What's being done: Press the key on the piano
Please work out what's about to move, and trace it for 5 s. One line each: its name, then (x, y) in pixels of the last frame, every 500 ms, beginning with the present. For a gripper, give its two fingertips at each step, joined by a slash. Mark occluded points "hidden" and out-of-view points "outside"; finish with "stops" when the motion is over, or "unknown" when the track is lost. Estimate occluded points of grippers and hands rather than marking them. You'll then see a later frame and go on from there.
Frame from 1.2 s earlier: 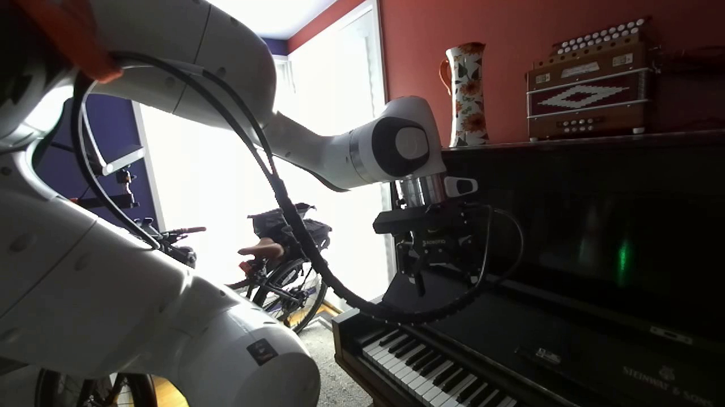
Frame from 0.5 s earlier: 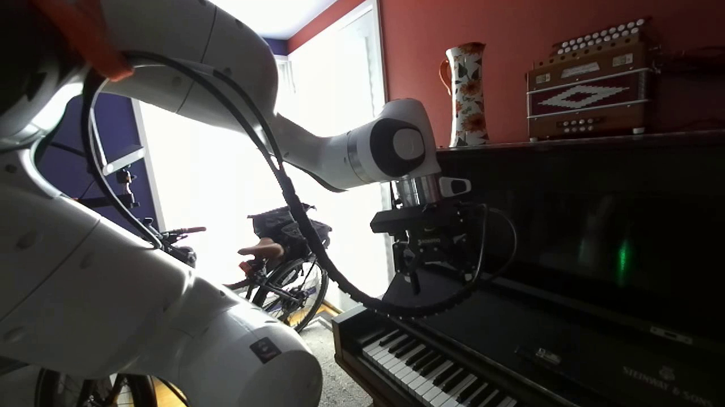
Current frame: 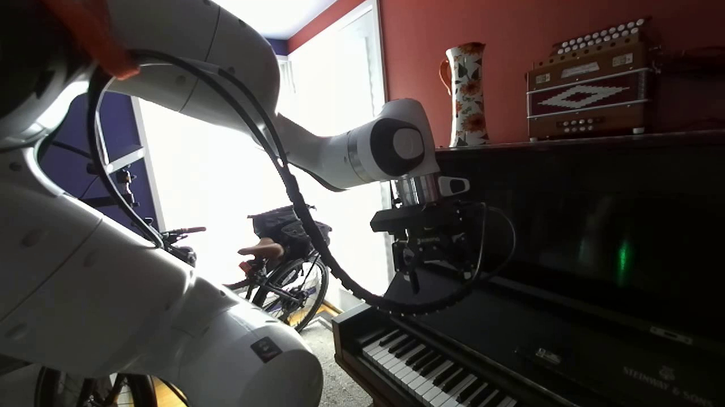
gripper: (467, 292)/(421, 294) (449, 289)/(405, 291) (389, 287)/(354, 288) (381, 289)/(348, 290) (370, 293)/(339, 293) (358, 316)/(343, 314) (357, 328)/(357, 328) (363, 335)/(363, 335) (367, 344)/(367, 344) stops

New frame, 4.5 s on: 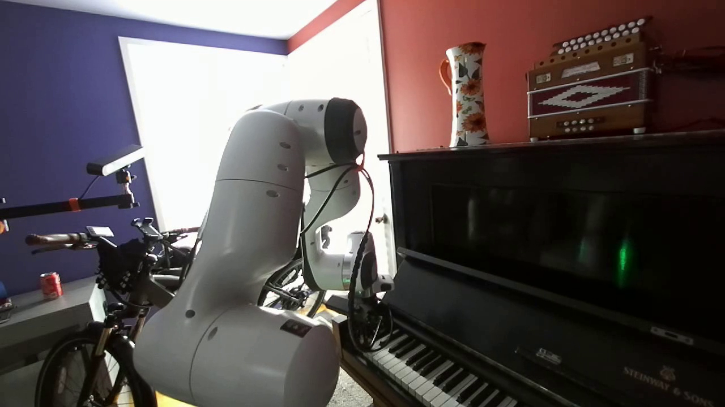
gripper: (369, 347)/(368, 347) (368, 348)/(368, 348) (368, 351)/(368, 350) (368, 351)/(368, 351) (368, 350)/(368, 350) (369, 349)/(369, 349) (373, 338)/(373, 338) (379, 330)/(371, 326) (386, 320)/(365, 312) (385, 302)/(360, 295) (382, 288)/(355, 282)

